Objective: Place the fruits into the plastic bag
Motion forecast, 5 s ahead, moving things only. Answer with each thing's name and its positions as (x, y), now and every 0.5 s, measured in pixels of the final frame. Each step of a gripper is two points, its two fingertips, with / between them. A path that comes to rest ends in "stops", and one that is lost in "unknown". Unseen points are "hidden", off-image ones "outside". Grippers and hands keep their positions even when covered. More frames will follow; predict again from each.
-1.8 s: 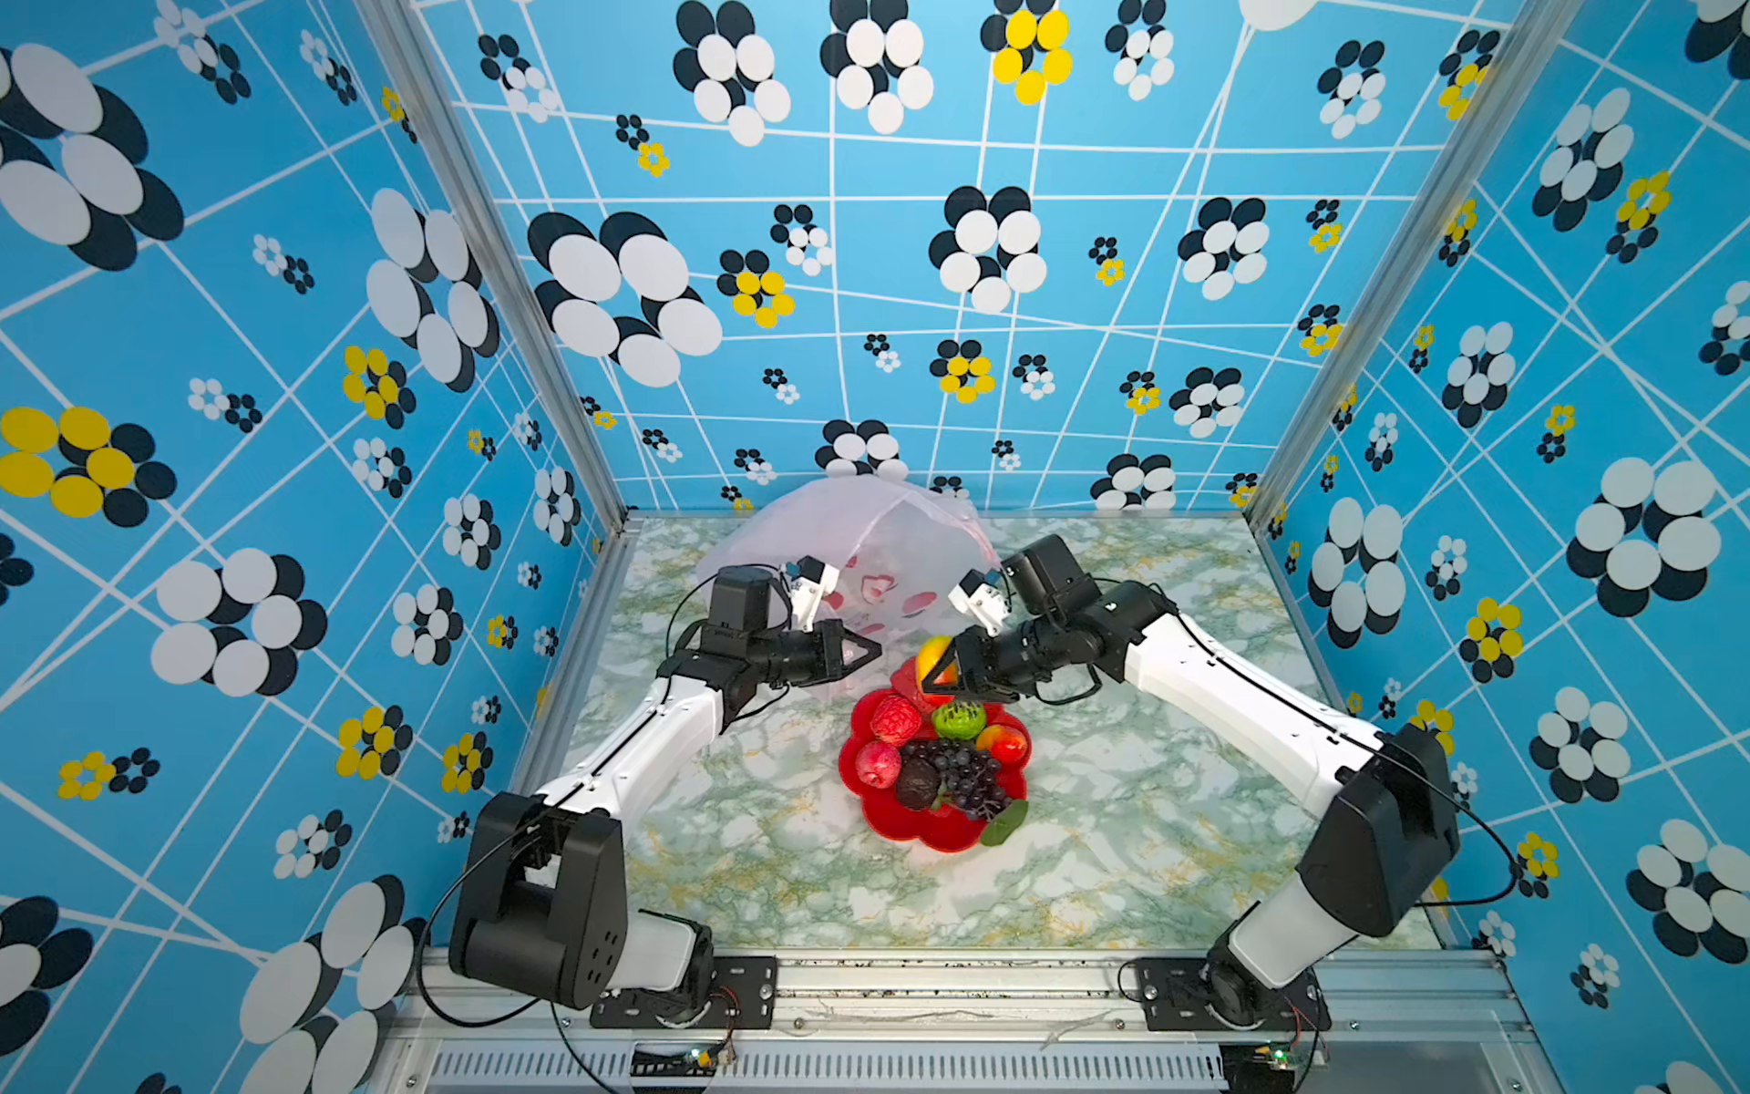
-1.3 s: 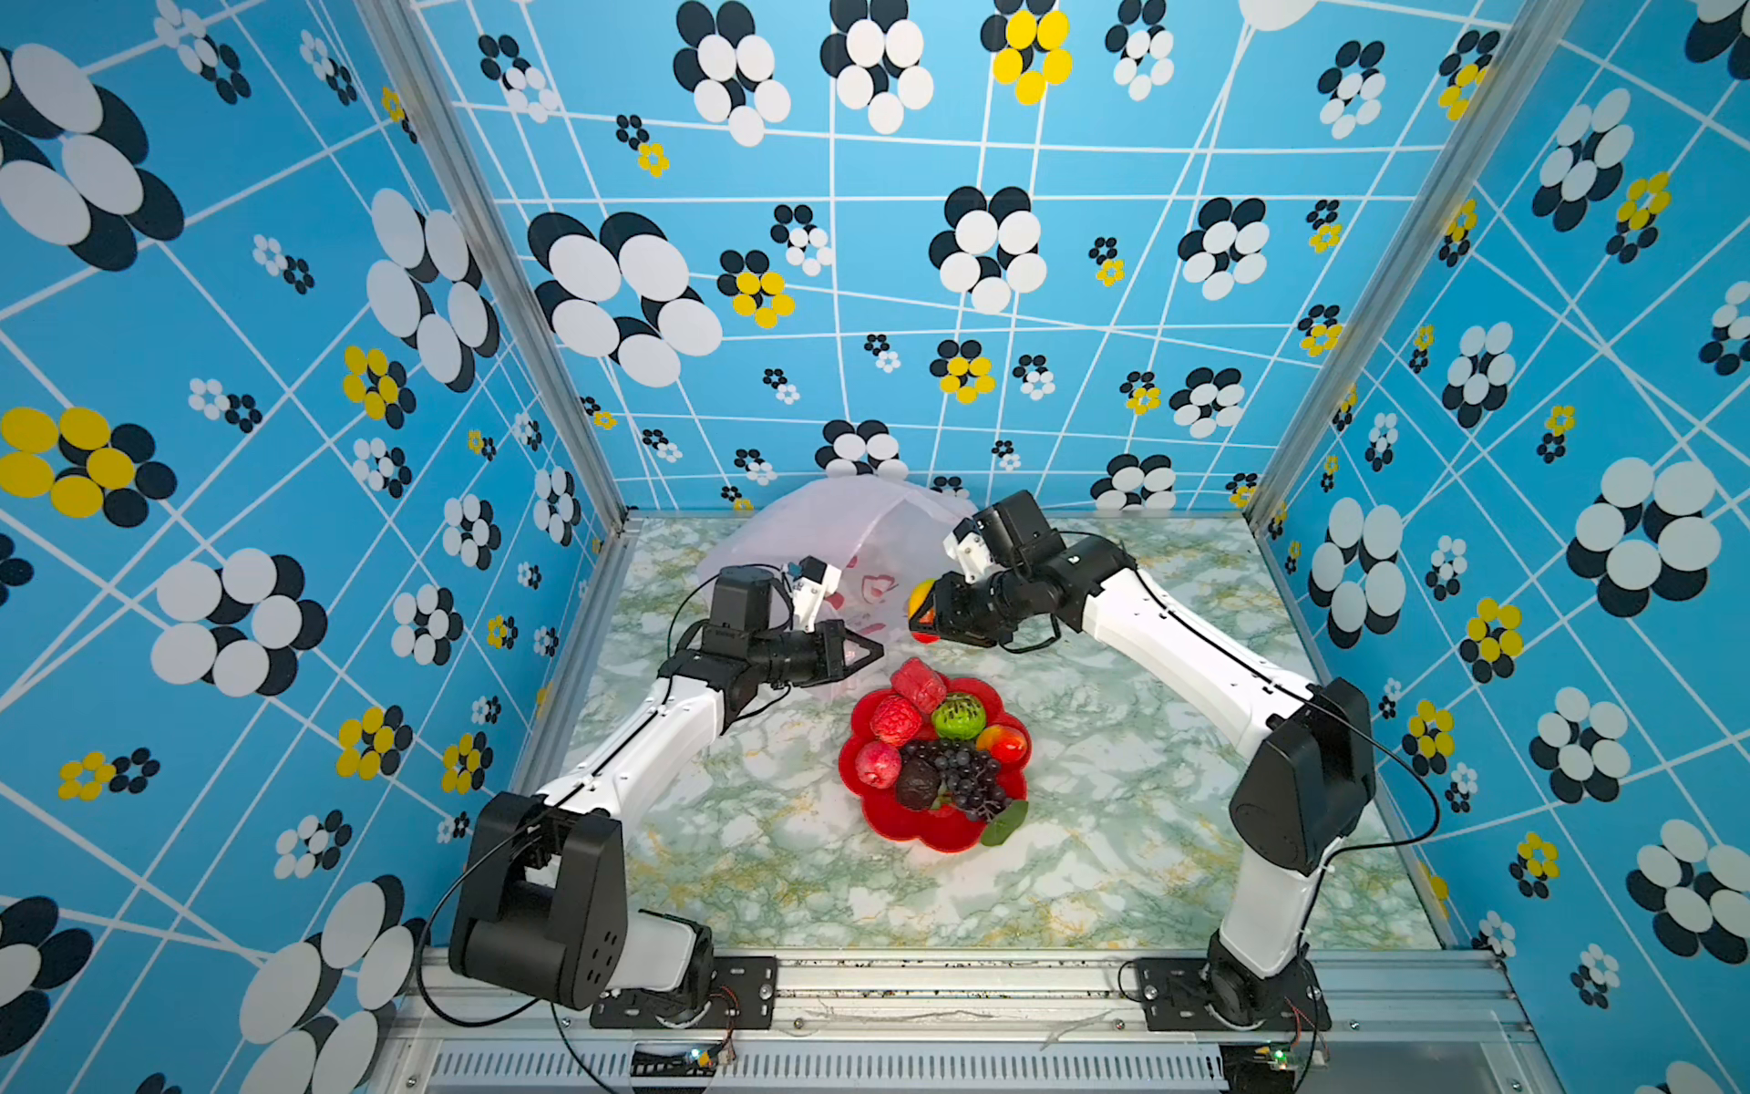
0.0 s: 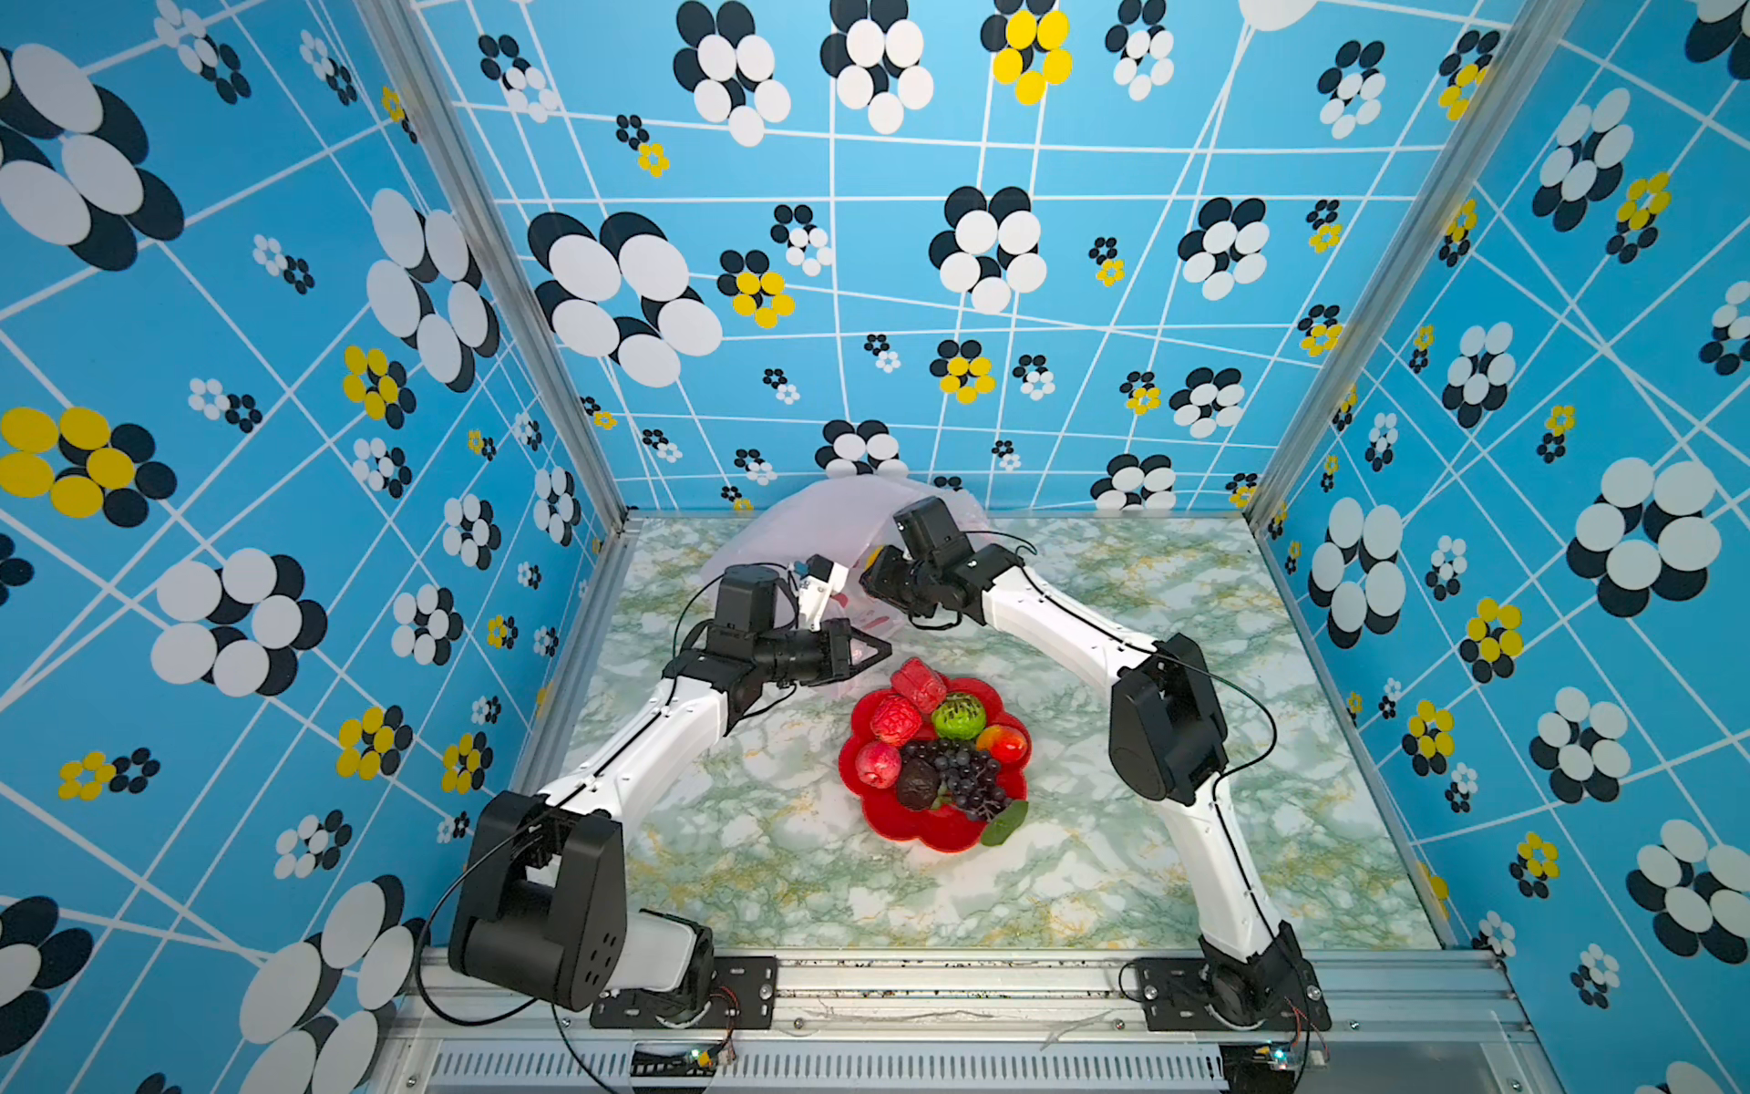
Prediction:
robot's right gripper: (863, 579)/(885, 591) (851, 576)/(882, 593) (854, 573)/(888, 590) (883, 528)/(920, 544) (957, 513)/(1005, 523) (986, 612)/(1050, 609) (982, 667)/(1046, 663) (979, 707)/(1043, 702) (982, 726)/(1046, 721) (984, 733)/(1045, 728) (984, 745)/(1039, 740)

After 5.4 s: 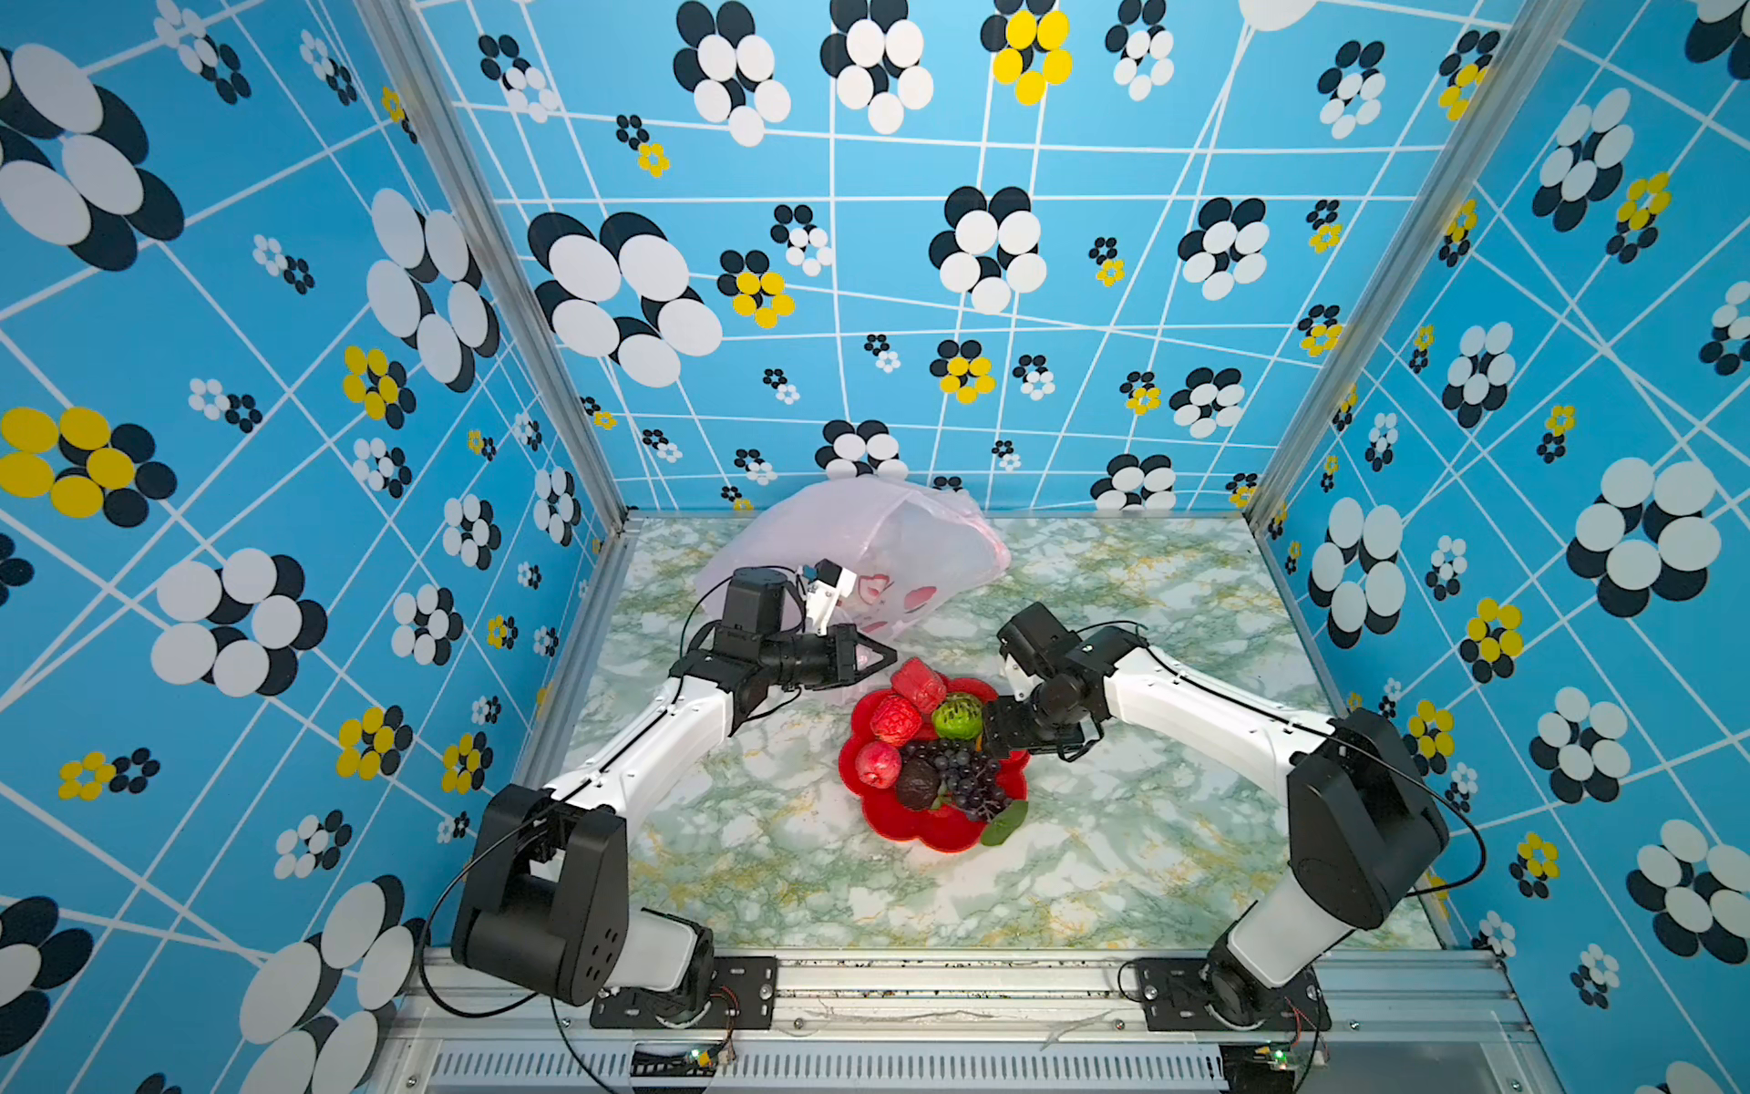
red-orange mango: (1003, 744) (1001, 744) (998, 744) (996, 727) (992, 704) (986, 678) (968, 640) (923, 601) (881, 576) (863, 586) (851, 599)
robot's right gripper: (985, 751)/(1032, 747) (983, 750)/(1023, 747) (988, 749)/(1015, 747) (989, 732)/(1015, 731) (990, 708)/(1016, 709) (987, 684)/(1014, 686) (968, 644)/(993, 647) (924, 603)/(948, 606) (879, 576)/(901, 580) (854, 588)/(876, 593) (842, 589)/(865, 598)

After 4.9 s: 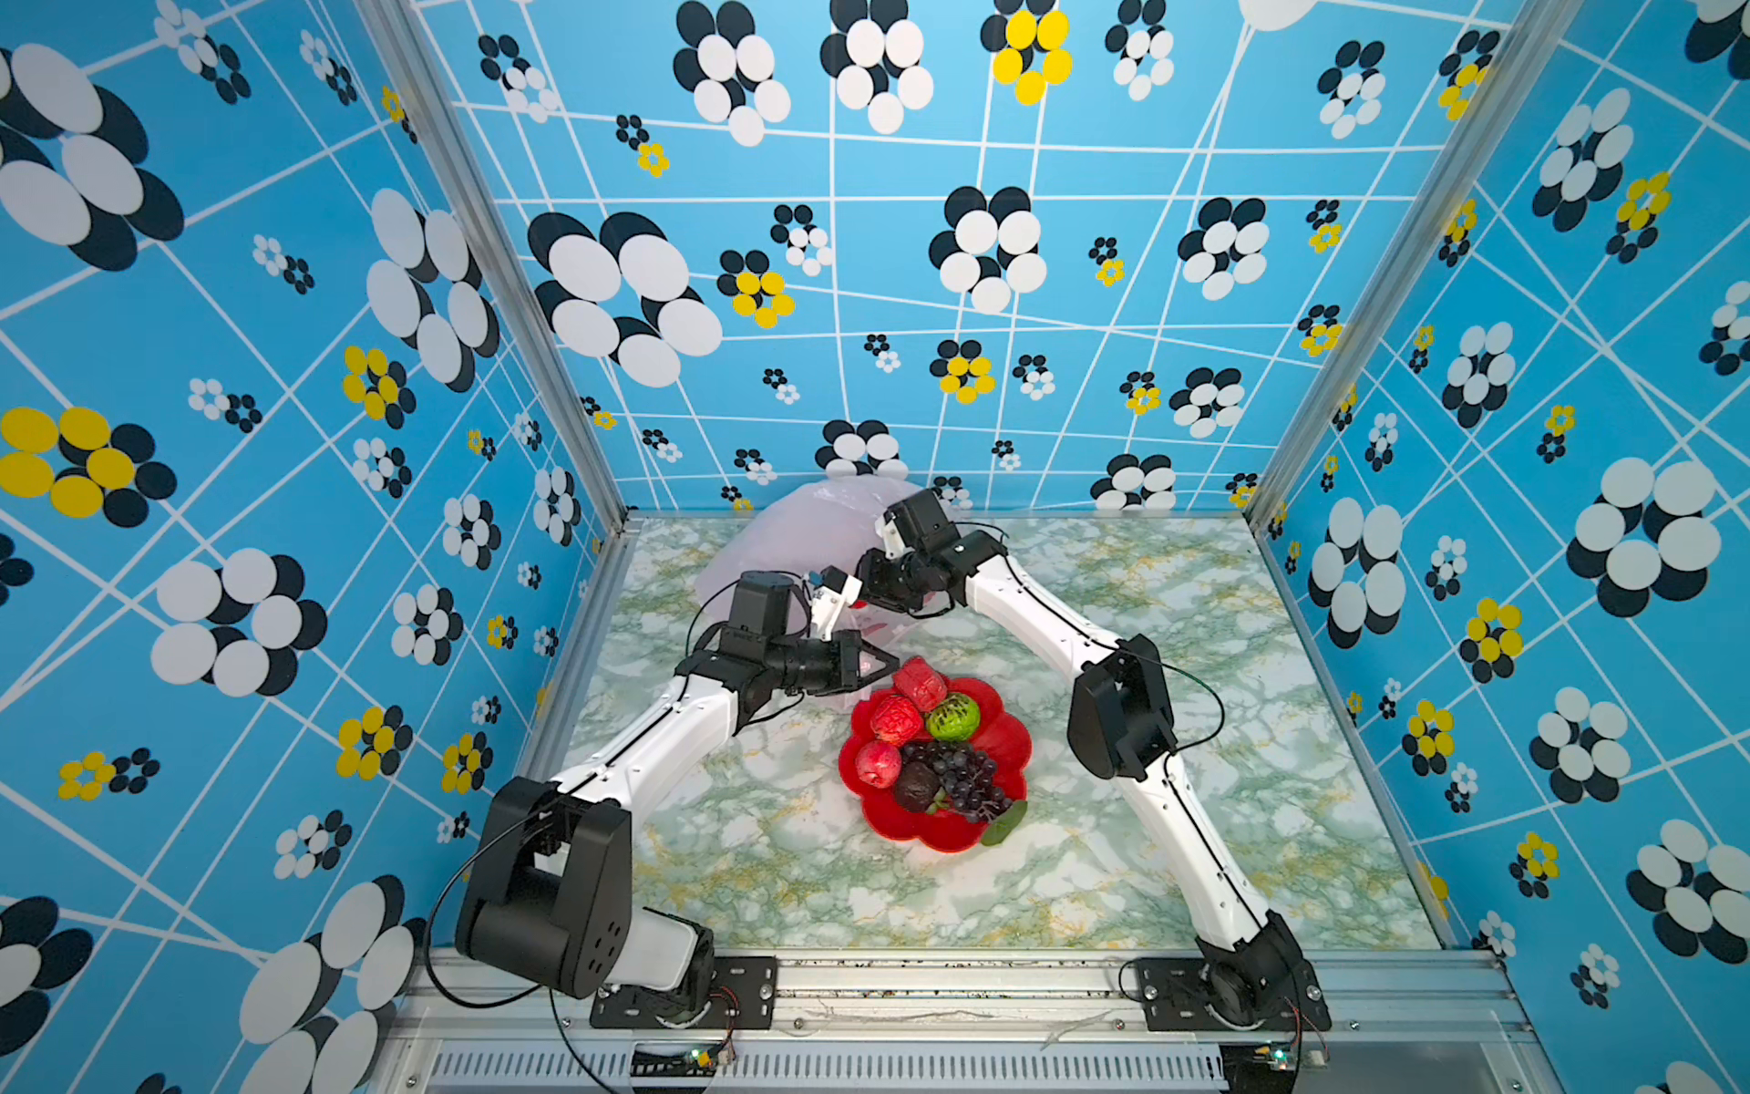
robot's right gripper: (844, 589)/(864, 596) (833, 581)/(868, 597) (836, 582)/(872, 597) (862, 548)/(901, 559) (906, 572)/(949, 578) (940, 642)/(985, 645) (945, 691)/(993, 692) (910, 682)/(966, 670) (893, 675)/(945, 644) (889, 679)/(938, 648) (895, 690)/(938, 662)

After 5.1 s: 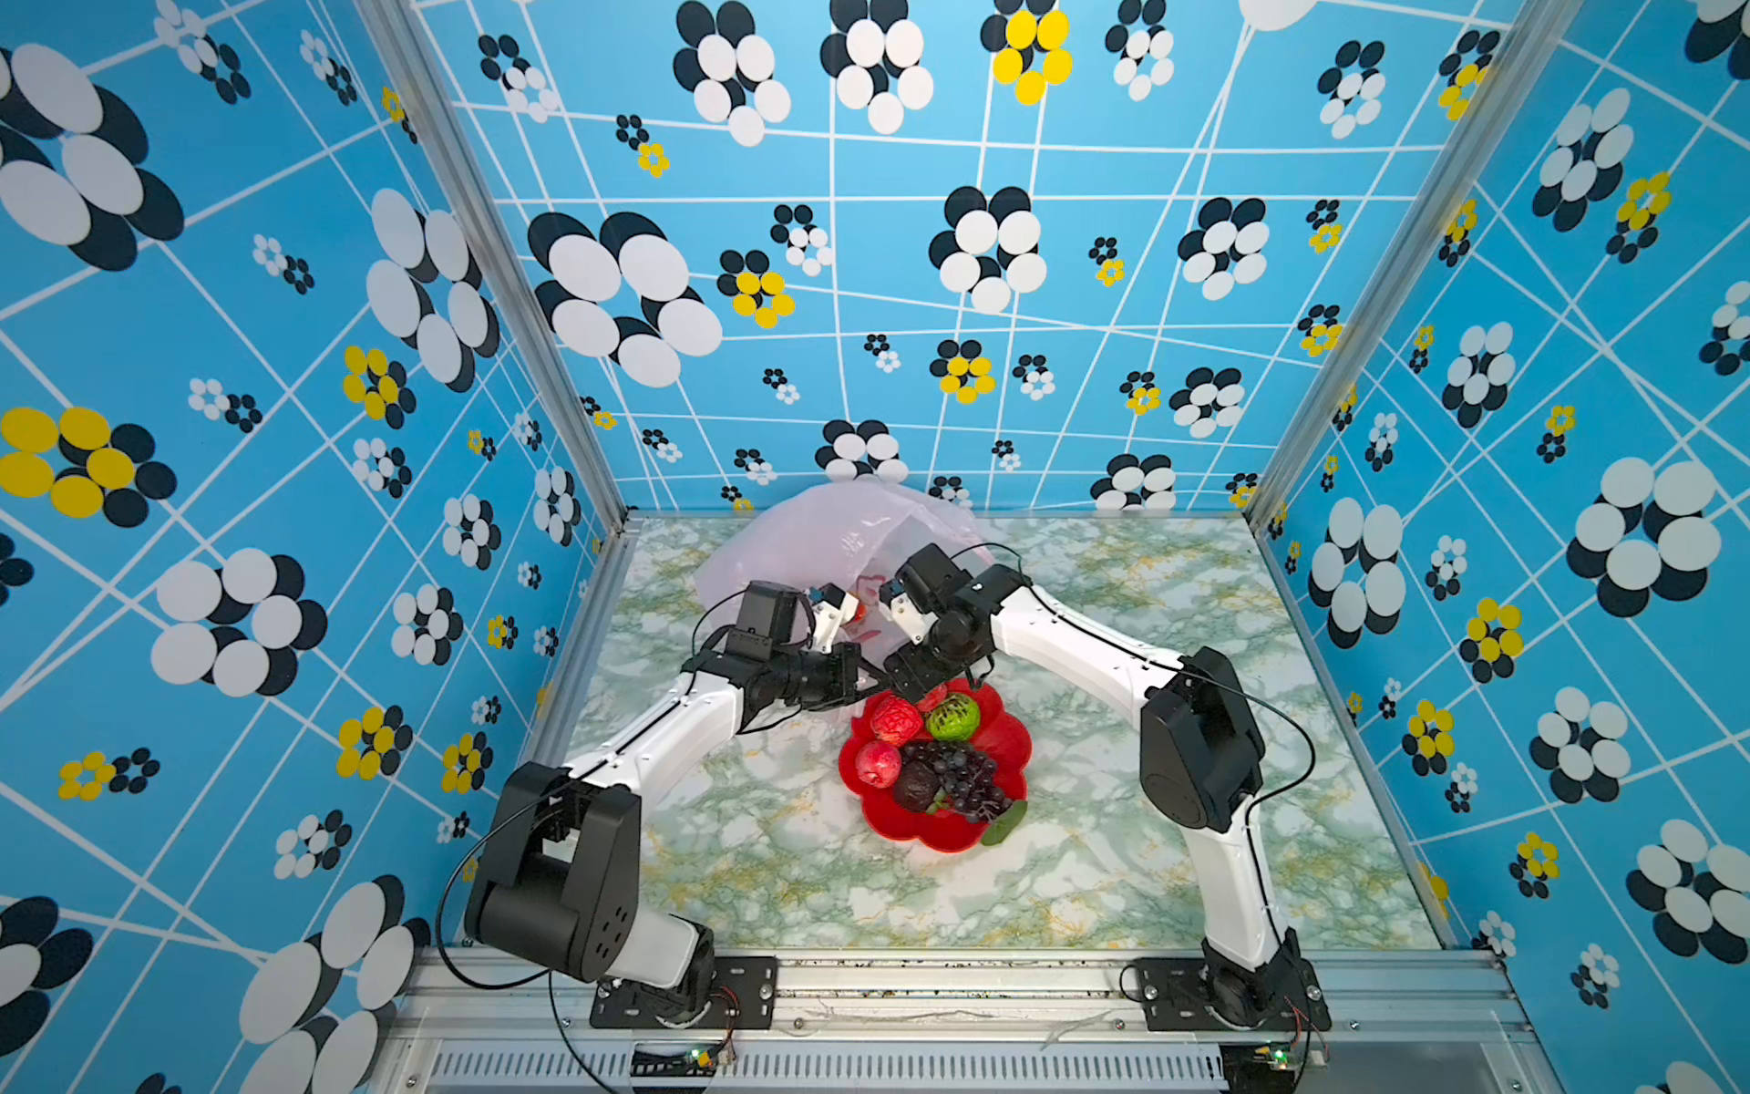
pinkish-red fruit: (919, 686) (924, 689) (927, 689) (924, 687) (926, 684) (927, 684) (927, 684) (930, 686) (932, 686) (940, 664) (960, 610)
robot's right gripper: (896, 693)/(938, 664) (905, 699)/(936, 678) (915, 693)/(945, 675) (932, 686)/(965, 674) (947, 628)/(978, 627) (930, 606)/(959, 608) (901, 689)/(946, 671) (900, 689)/(942, 665) (908, 688)/(933, 674) (925, 666)/(951, 656) (951, 600)/(977, 605)

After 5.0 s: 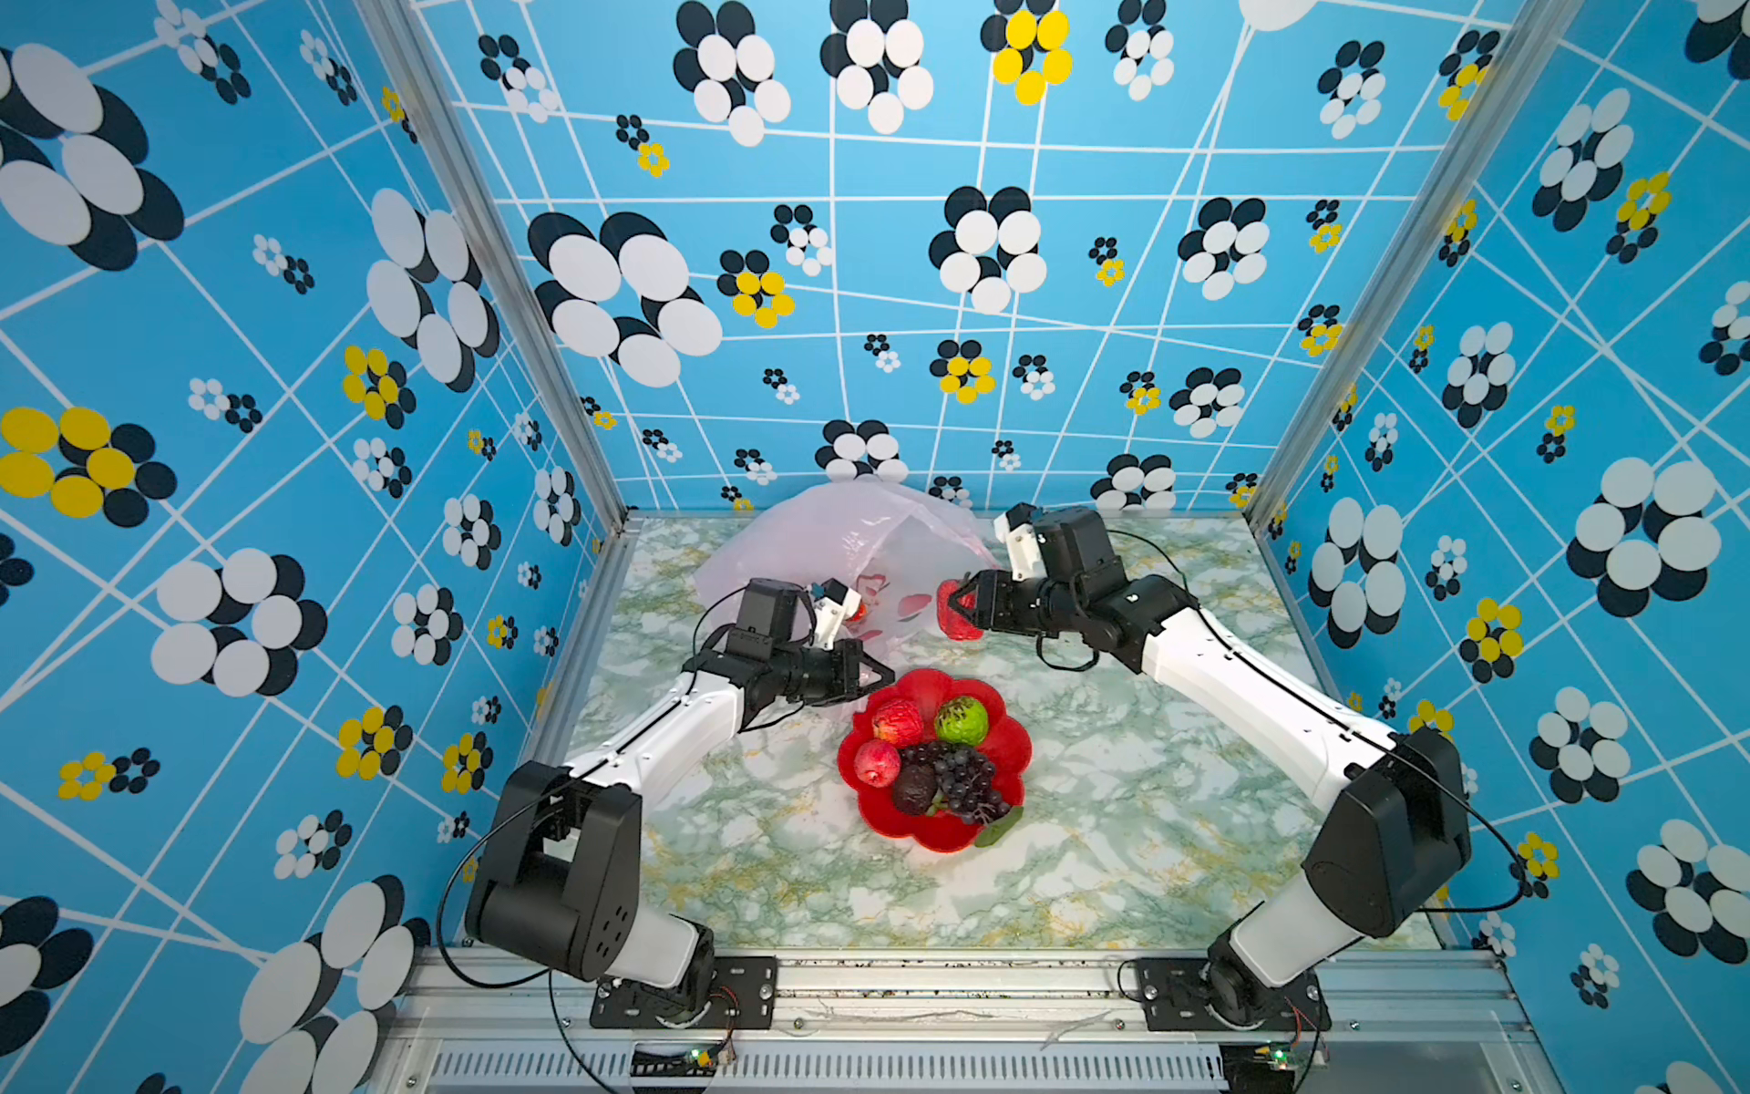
pinkish-red fruit: (960, 610) (938, 580) (891, 588) (885, 565) (875, 561) (866, 565) hidden hidden hidden hidden hidden
robot's left gripper: (893, 674)/(893, 674) (893, 673)/(893, 673) (896, 665)/(896, 665) (913, 575)/(913, 575) (914, 602)/(914, 602) (913, 609)/(913, 609) (912, 609)/(912, 609) (898, 594)/(898, 593) stops
robot's right gripper: (951, 600)/(977, 605) (936, 568)/(953, 585) (895, 571)/(909, 591) (874, 543)/(888, 563) (858, 541)/(875, 559) (828, 545)/(857, 570) (824, 550)/(864, 578) (867, 526)/(917, 545) (948, 624)/(1006, 612) (952, 680)/(1004, 671) (932, 713)/(994, 704)

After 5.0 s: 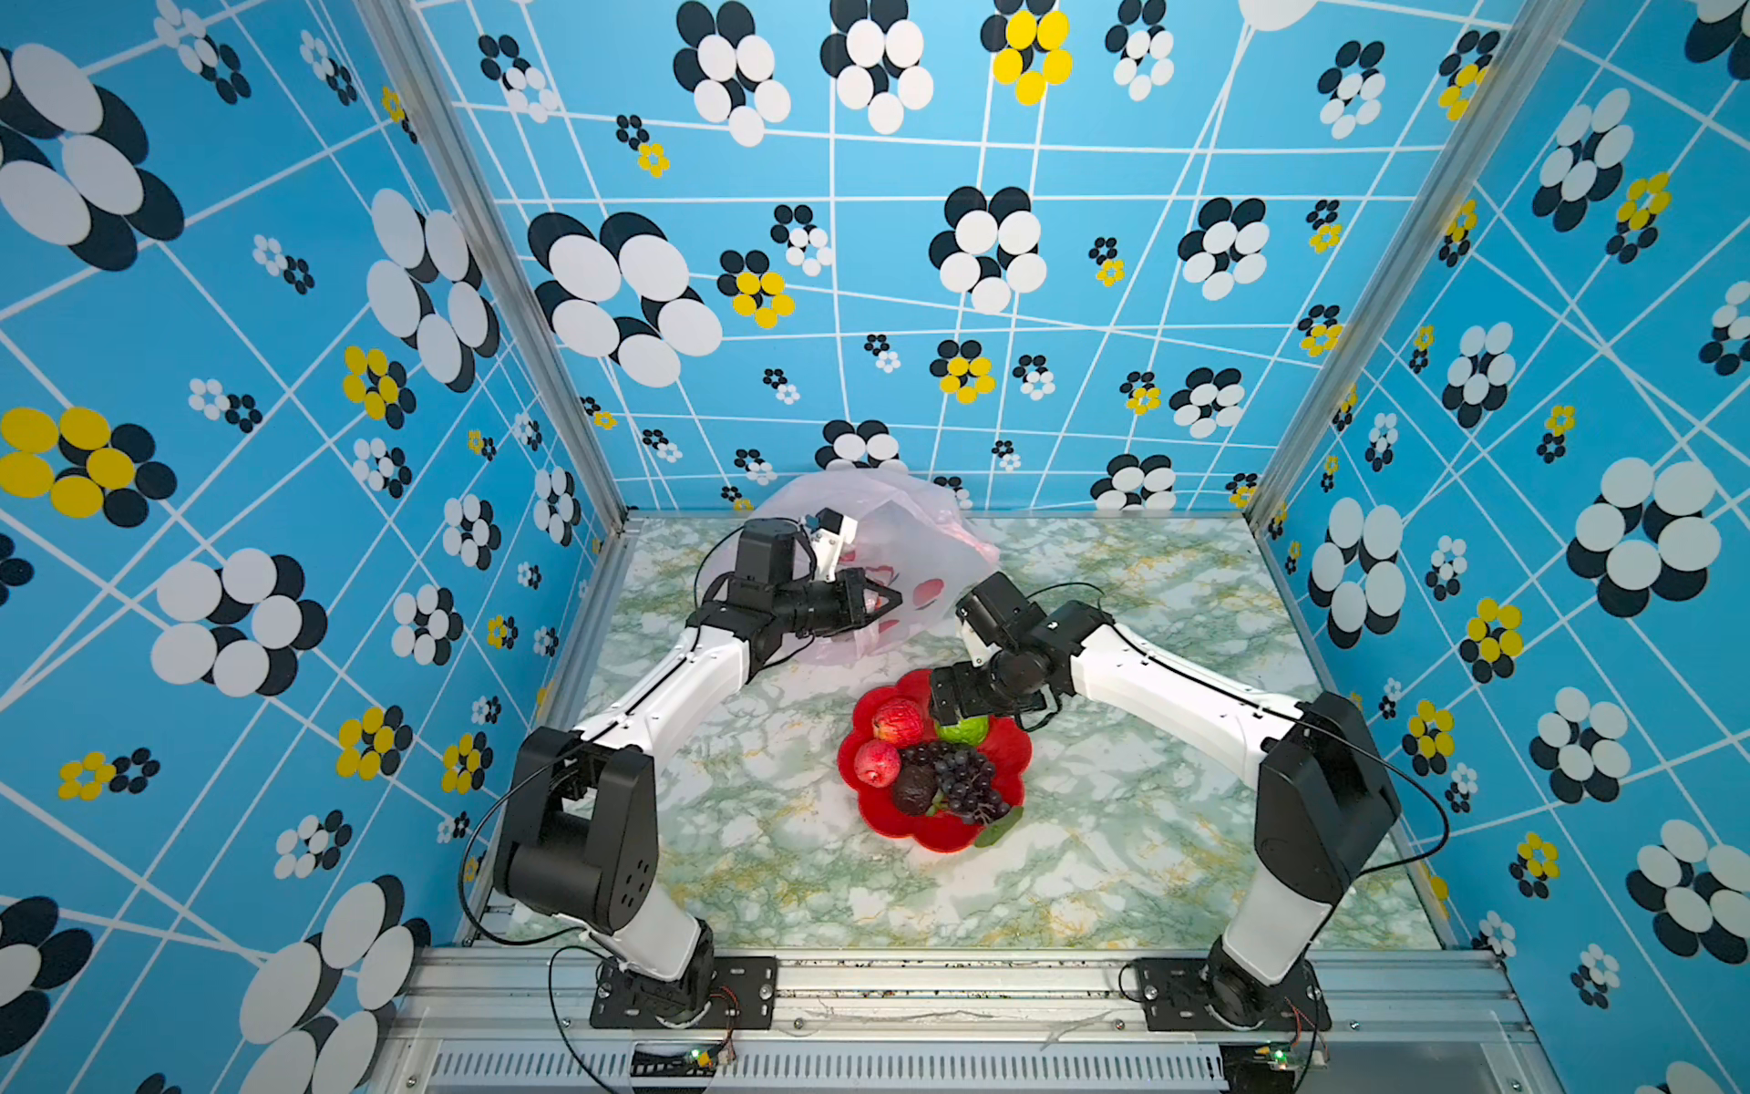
green speckled fruit: (960, 722) (960, 722) (960, 722) (960, 721) (963, 712) (965, 678) (974, 632) (940, 579) (909, 561) (885, 567) (870, 574)
robot's right gripper: (932, 713)/(994, 704) (931, 726)/(994, 715) (932, 721)/(986, 712) (930, 725)/(978, 717) (936, 720)/(980, 714) (934, 678)/(978, 674) (947, 617)/(994, 610) (915, 557)/(959, 551) (885, 548)/(923, 551) (861, 561)/(894, 576) (857, 552)/(881, 577)

